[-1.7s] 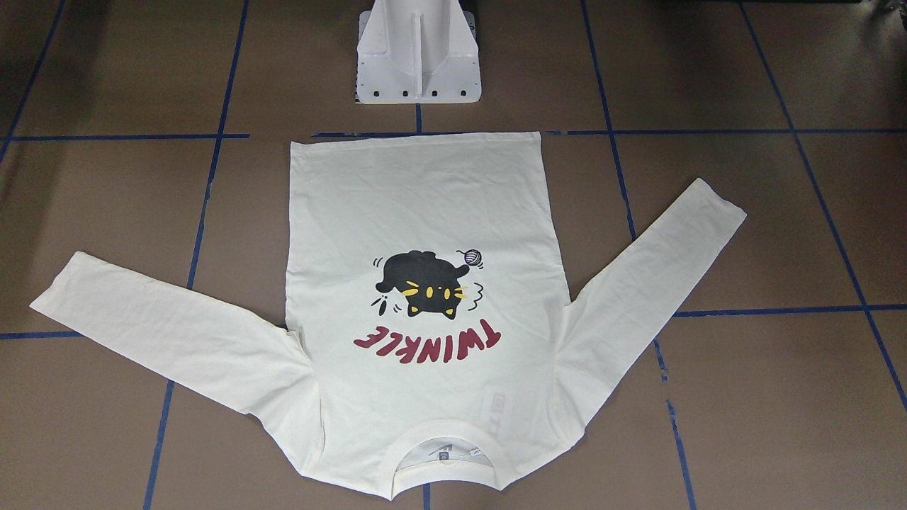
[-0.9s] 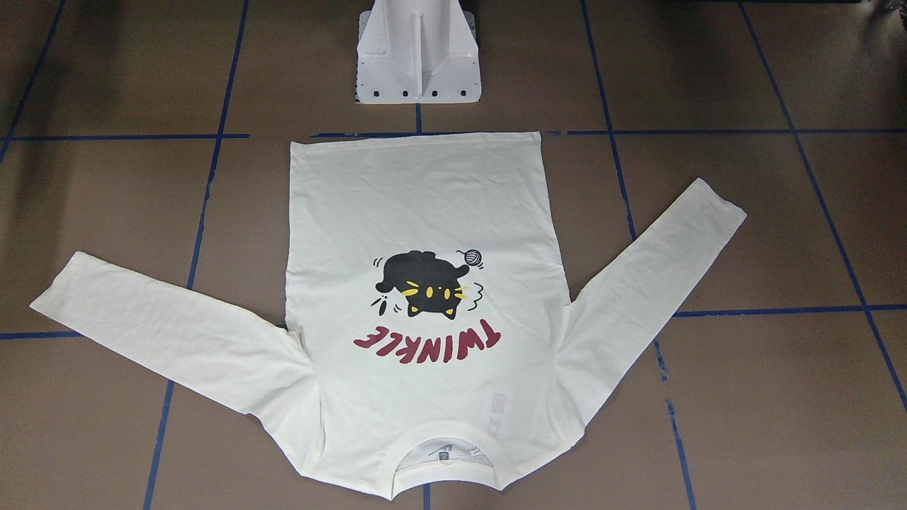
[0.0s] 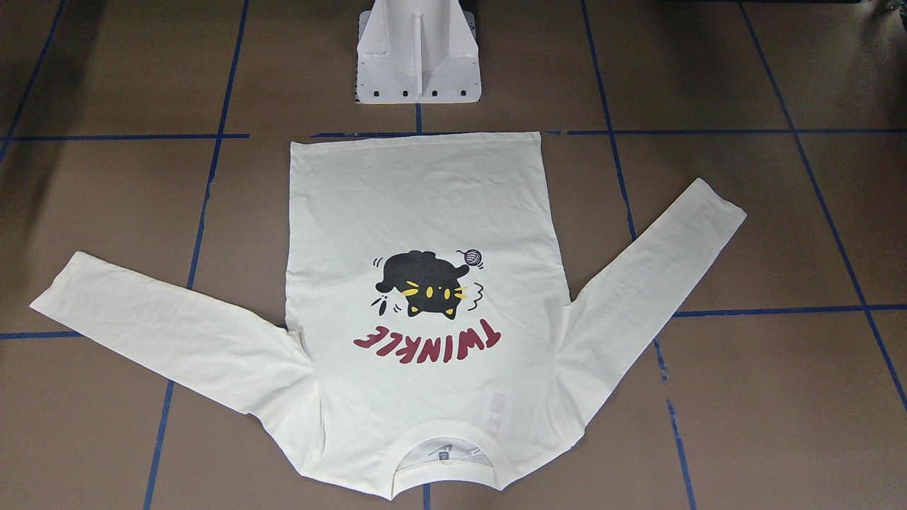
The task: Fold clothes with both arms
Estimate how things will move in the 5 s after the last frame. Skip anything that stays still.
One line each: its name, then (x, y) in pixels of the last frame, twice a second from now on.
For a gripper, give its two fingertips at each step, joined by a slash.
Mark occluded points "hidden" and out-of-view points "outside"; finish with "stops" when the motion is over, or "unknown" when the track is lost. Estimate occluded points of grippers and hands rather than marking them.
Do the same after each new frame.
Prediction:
robot's right gripper: outside (7, 260)/outside (41, 292)/(11, 295) (41, 304)/(17, 306) (47, 311)/(25, 313) (49, 311)/(29, 313) (48, 307)/(27, 310) (47, 305)/(24, 307) (38, 308)/(38, 308) (50, 306)/(50, 306) (88, 279)/(88, 279)

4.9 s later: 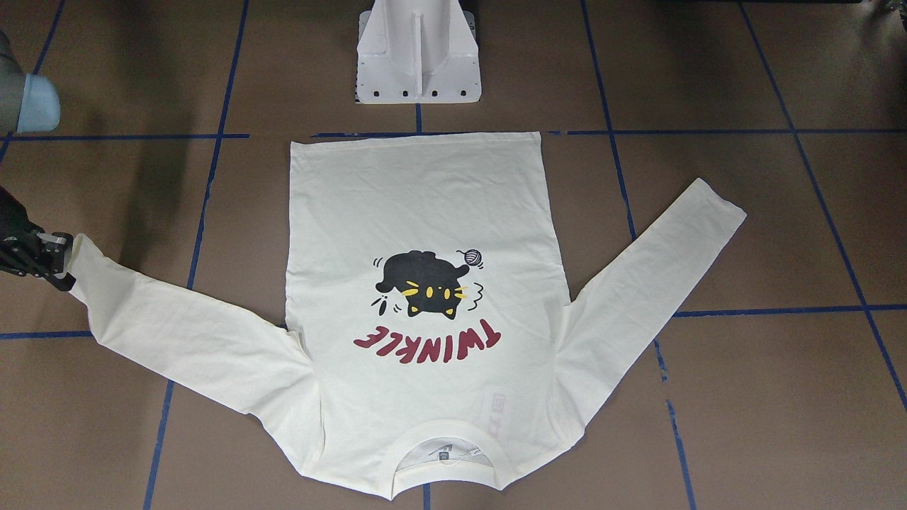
white long-sleeve shirt with cat print: (421, 315) (431, 313) (442, 312) (451, 310) stops
robot's left gripper: outside outside outside outside outside outside outside (898, 262)/(840, 229) (813, 205)/(763, 178) (760, 199)/(717, 174) (736, 201)/(697, 177)
robot's right gripper: (71, 287)/(71, 287) (156, 257)/(156, 257) (328, 261)/(328, 261) (500, 299)/(500, 299) (558, 295)/(558, 295) (586, 296)/(553, 295) (550, 322)/(477, 316) (359, 373)/(284, 379) (179, 370)/(104, 390) (112, 337)/(37, 358) (105, 332)/(30, 352)

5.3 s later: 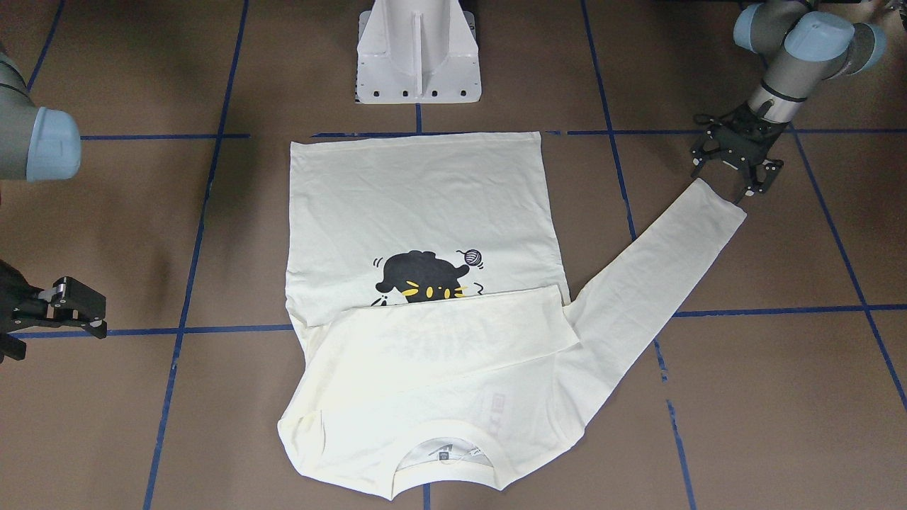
white long-sleeve shirt with cat print: (458, 309) (458, 309) (458, 309) (457, 309) (456, 310) (448, 312) (440, 314) (433, 316) stops
robot's left gripper: (735, 202)/(696, 178) (726, 201)/(689, 177) (715, 200)/(688, 182) (707, 197)/(704, 195) (712, 215)/(711, 214) (701, 280)/(699, 279) (634, 317)/(632, 317) (483, 323)/(481, 323) (366, 316)/(364, 316) (349, 319)/(337, 315) (358, 310)/(302, 286)
robot's right gripper: (103, 331)/(29, 351) (102, 330)/(28, 349) (102, 329)/(28, 348) (104, 327)/(29, 347) (97, 325)/(23, 345) (10, 319)/outside outside stops

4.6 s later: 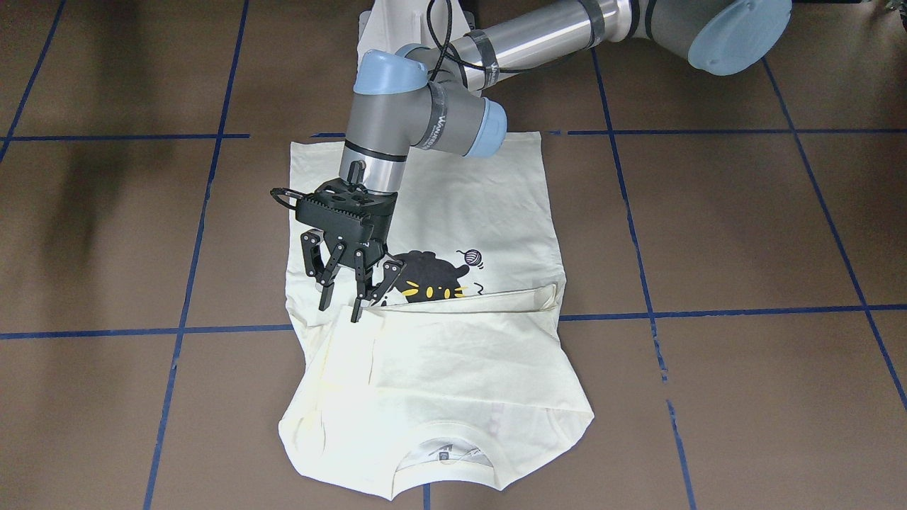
robot's left gripper: (349, 319)/(330, 312) (359, 310)/(303, 285) (388, 302)/(332, 276) (461, 271)/(407, 246) (527, 242)/(474, 217) (582, 248)/(529, 222) (658, 269)/(601, 243) (675, 277)/(618, 250) stops
robot's right gripper: outside outside (3, 285)/outside (104, 248)/(38, 255) (189, 204)/(130, 205) (281, 223)/(223, 224) (343, 277)/(290, 276) (385, 309)/(342, 309) (404, 314)/(373, 316) (386, 314)/(365, 318) (383, 311)/(364, 315)

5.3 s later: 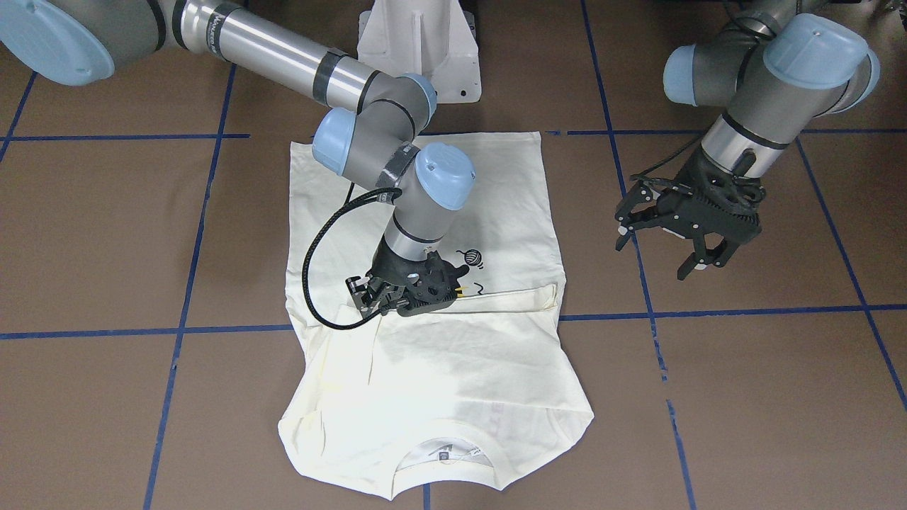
robot's left gripper: (676, 276)/(620, 249) (674, 275)/(618, 247) (674, 274)/(618, 247) (674, 274)/(618, 247) (674, 274)/(618, 247) (674, 274)/(618, 246) (671, 272)/(615, 244) (669, 271)/(613, 243) (669, 271)/(613, 243) (670, 267)/(614, 239) (656, 241)/(601, 217)
robot's right gripper: (381, 311)/(363, 315) (374, 315)/(368, 317) (377, 316)/(367, 318) (381, 316)/(361, 319) (376, 319)/(368, 321) (372, 321)/(372, 322) (324, 331)/(324, 331) (286, 329)/(286, 330) (276, 329)/(273, 330) (304, 325)/(264, 327) (326, 282)/(267, 283)

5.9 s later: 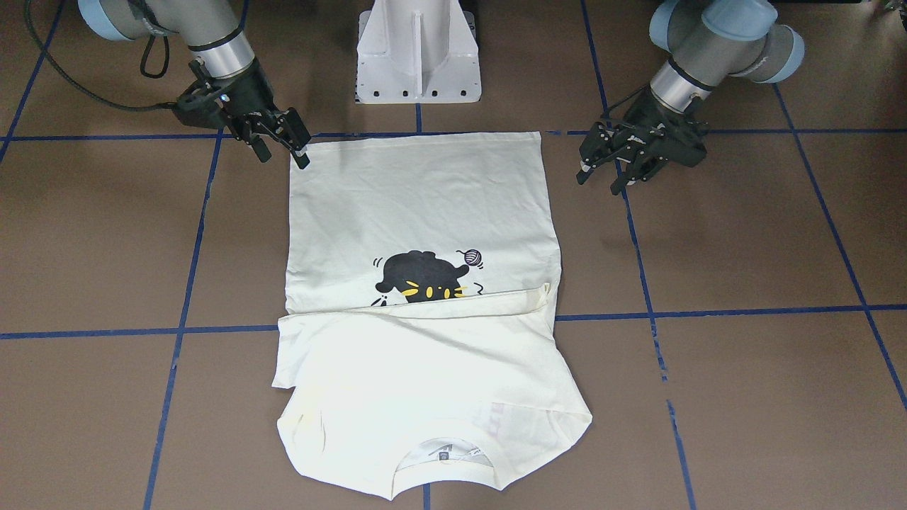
robot's left gripper: (612, 193)/(579, 182) (565, 161)/(540, 156) (545, 144)/(524, 140) (543, 140)/(522, 137) stops

